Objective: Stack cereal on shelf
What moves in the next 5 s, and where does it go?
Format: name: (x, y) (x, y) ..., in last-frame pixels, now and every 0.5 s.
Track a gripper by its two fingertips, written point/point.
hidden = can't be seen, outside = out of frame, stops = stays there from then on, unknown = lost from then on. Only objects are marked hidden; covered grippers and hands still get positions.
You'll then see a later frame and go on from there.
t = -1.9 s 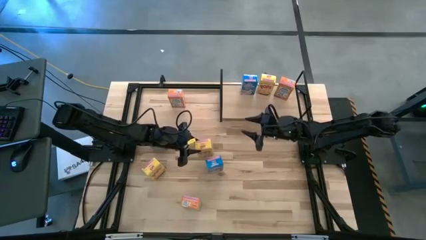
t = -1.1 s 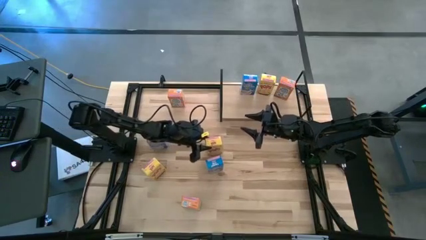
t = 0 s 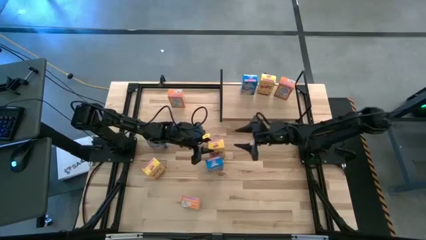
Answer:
yellow cereal box: (216, 149) (216, 150) (216, 151) (215, 151) (221, 148) (247, 119) (262, 100) (262, 96) stops
robot's left gripper: (213, 143)/(214, 151) (213, 147)/(213, 155) (214, 146)/(214, 154) (214, 145)/(214, 153) (206, 137)/(206, 147) (194, 132)/(194, 141) (194, 128)/(194, 136) stops
robot's right gripper: (234, 144)/(235, 131) (219, 153)/(221, 137) (217, 154)/(217, 142) (217, 152)/(217, 146) (219, 150)/(218, 143) (254, 112)/(256, 105) (265, 99)/(267, 93) (264, 95)/(266, 90) (266, 96)/(270, 88) (269, 96)/(274, 88) (269, 101)/(272, 98)

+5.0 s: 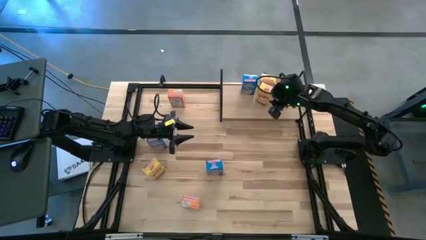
orange cereal box: (176, 98) (176, 98) (176, 98) (176, 98) (176, 98) (176, 98) (176, 98) (176, 98) (177, 100) (186, 113) (208, 130)
robot's left gripper: (194, 128)/(194, 136) (194, 130)/(194, 135) (194, 131)/(194, 134) (194, 129)/(194, 131) (187, 116)/(187, 116) (176, 98)/(178, 107) (175, 88)/(176, 98) (173, 89)/(174, 98) (173, 94)/(174, 99) (182, 112)/(182, 117) (204, 130)/(204, 136)
robot's right gripper: (269, 101)/(272, 98) (270, 96)/(270, 96) (271, 98)/(271, 98) (272, 96)/(272, 96) (254, 107)/(254, 107) (249, 116)/(249, 116) (248, 118)/(248, 118) (248, 119)/(248, 119) (248, 120)/(248, 120) (247, 126)/(247, 126) (240, 139)/(240, 139)

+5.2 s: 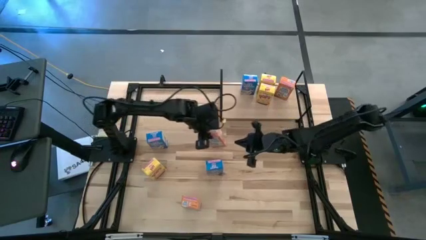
orange cereal box: (216, 137) (219, 140) (220, 141) (220, 141) (220, 141) (220, 141) (223, 140) (234, 134) (247, 128) (265, 120) (273, 114)
robot's left gripper: (211, 132)/(212, 137) (215, 134)/(215, 140) (215, 136)/(215, 144) (215, 133)/(214, 144) (209, 132)/(209, 140) (200, 127)/(200, 132) (196, 127)/(197, 131) (193, 126)/(194, 129) stops
robot's right gripper: (234, 142)/(234, 142) (231, 145)/(231, 145) (231, 141)/(231, 140) (229, 147)/(232, 135) (225, 143)/(227, 130) (219, 146)/(220, 133) (220, 144)/(221, 136) (222, 143)/(223, 138) (246, 130)/(247, 124) (269, 122)/(270, 117) (273, 119)/(274, 114)

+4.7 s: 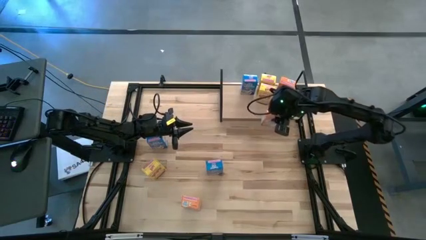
orange cereal box: (270, 117) (275, 113) (279, 108) (283, 103) (282, 97) stops
robot's right gripper: (272, 120)/(273, 114) (275, 118)/(276, 113) (281, 111)/(282, 105) (283, 104)/(285, 99) (281, 100)/(283, 95) (281, 98)/(286, 90) (289, 97)/(294, 91) (290, 98)/(291, 97) (291, 97)/(291, 96) (276, 97)/(276, 97) (258, 114)/(258, 114)

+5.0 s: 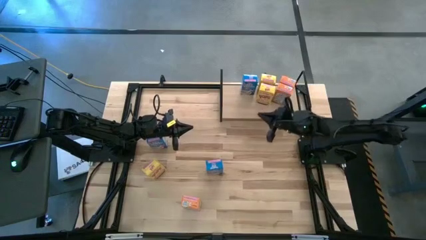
robot's right gripper: (258, 114)/(258, 114) (255, 120)/(255, 120) (253, 126)/(255, 119) (251, 129)/(254, 119) (252, 125)/(253, 122) (252, 125)/(253, 122) (251, 129)/(254, 119) (243, 135)/(246, 125) (234, 142)/(236, 131) (221, 154)/(223, 139) (215, 158)/(217, 143)

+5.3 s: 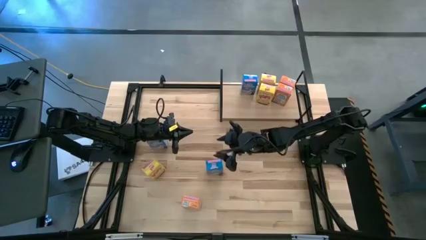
blue cereal box: (214, 167) (214, 167) (214, 167) (214, 166) (215, 161) (226, 137) (238, 113) (245, 98) stops
robot's right gripper: (214, 154)/(217, 140) (215, 157)/(218, 143) (216, 170)/(216, 155) (214, 171)/(214, 160) (212, 166)/(213, 160) (237, 128)/(239, 121) (245, 105)/(246, 99) (245, 103)/(247, 96) (245, 99)/(249, 89) (240, 99)/(245, 89) (246, 107)/(246, 107)

